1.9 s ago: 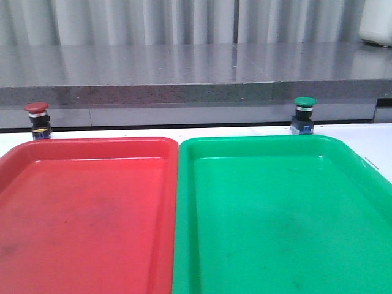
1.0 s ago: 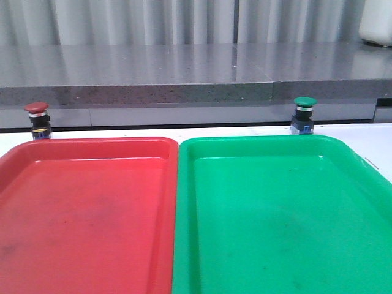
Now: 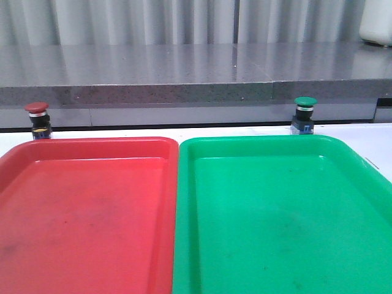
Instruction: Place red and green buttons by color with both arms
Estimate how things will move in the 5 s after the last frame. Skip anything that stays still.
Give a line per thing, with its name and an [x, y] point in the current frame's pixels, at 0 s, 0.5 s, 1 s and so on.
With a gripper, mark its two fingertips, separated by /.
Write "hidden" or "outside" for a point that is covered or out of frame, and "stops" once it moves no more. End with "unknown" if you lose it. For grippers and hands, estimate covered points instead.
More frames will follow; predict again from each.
red push button: [40, 122] [40, 122] [40, 122] [40, 122] [40, 122] [39, 121] [36, 123] [37, 140] [38, 158] [40, 176] [43, 187]
robot's left gripper: outside outside outside outside/[18, 108] [27, 133]/[61, 129] [46, 141]/[73, 137] [45, 126]/[64, 122] [41, 72]/[64, 69] [55, 152]/[80, 152] [69, 190]/[93, 191] [66, 192]/[101, 193]

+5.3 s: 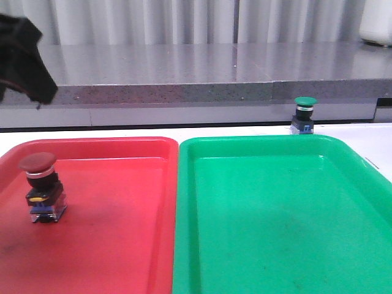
green push button: [303, 117] [303, 117] [303, 117] [303, 117] [303, 117] [303, 117] [304, 117] [307, 115] [313, 97] [319, 69] [304, 109]
robot's left gripper: [46, 144]/[85, 143] outside outside stops
robot's right gripper: outside outside outside outside [334, 82]/[379, 77] [298, 93]/[334, 93] [286, 108]/[317, 108] [292, 110]/[311, 110] [297, 95]/[316, 95] [297, 63]/[318, 62] [279, 95]/[301, 89]

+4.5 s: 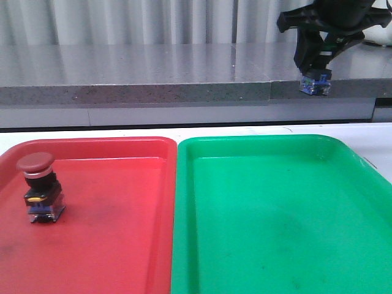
green push button: [320, 68] [303, 111] [287, 153] [277, 178] stops
robot's right gripper: [297, 63]/[317, 62] [277, 98]/[299, 92] [254, 164]/[271, 151] [244, 174]/[264, 162] [248, 174]/[276, 156] [284, 111]/[317, 93] [377, 24]/outside outside outside outside outside

